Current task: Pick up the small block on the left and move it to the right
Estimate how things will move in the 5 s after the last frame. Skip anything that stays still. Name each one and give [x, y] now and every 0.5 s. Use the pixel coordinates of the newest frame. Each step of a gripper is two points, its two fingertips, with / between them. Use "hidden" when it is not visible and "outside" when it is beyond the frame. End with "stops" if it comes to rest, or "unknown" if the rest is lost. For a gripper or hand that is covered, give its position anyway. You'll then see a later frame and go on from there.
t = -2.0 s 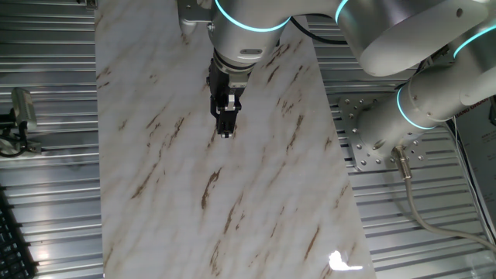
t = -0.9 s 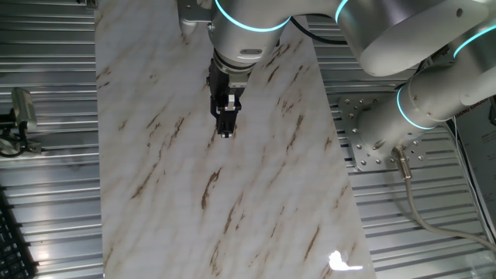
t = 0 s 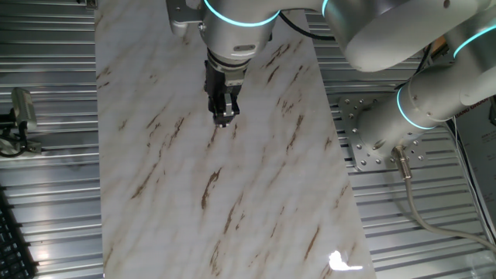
gripper: [219, 124]/[214, 100] [218, 115]/[217, 109] [217, 112]/[217, 112] [219, 108]/[219, 108] [221, 98]/[221, 98] [226, 89]/[226, 89] stops

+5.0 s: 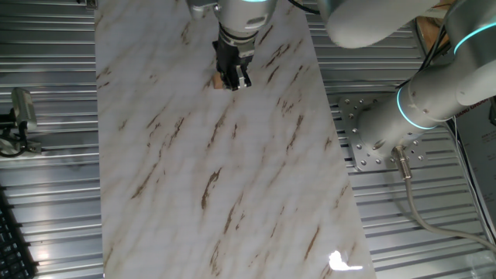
gripper: [227, 86]/[227, 86] [226, 87]/[226, 87] [227, 86]/[227, 86] [227, 86]/[227, 86] [227, 86]/[227, 86] [225, 84]/[225, 84] [224, 74]/[224, 74] [221, 72]/[221, 72] [223, 71]/[223, 71] [221, 72]/[221, 72] [219, 73]/[219, 73]

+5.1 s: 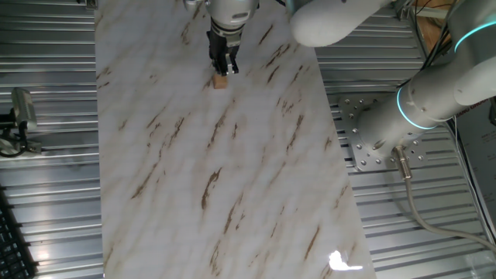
gripper: [219, 73]/[219, 73] [218, 75]/[218, 75] [218, 75]/[218, 75] [221, 78]/[218, 72] [222, 84]/[215, 66] stops

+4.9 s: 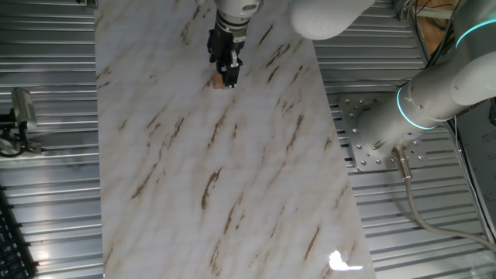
small wooden block: [219, 81] [219, 81] [219, 81] [219, 81] [219, 81] [217, 76] [211, 82] [205, 93] [198, 103] [198, 111] [200, 119]
gripper: [224, 87]/[213, 63] [221, 91]/[211, 67] [220, 89]/[213, 70] [218, 85]/[214, 76] [218, 84]/[214, 76] [215, 78]/[211, 70] [208, 81]/[204, 72] [198, 93]/[196, 84] [195, 105]/[194, 96] [199, 118]/[199, 108] [201, 126]/[202, 116]

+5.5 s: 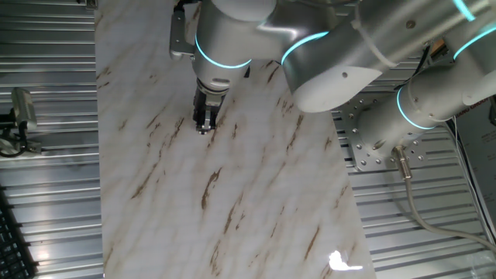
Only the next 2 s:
gripper: [201, 128]/[201, 118] [201, 128]/[201, 118] [201, 129]/[200, 119] [201, 131]/[201, 116] [205, 131]/[203, 103]

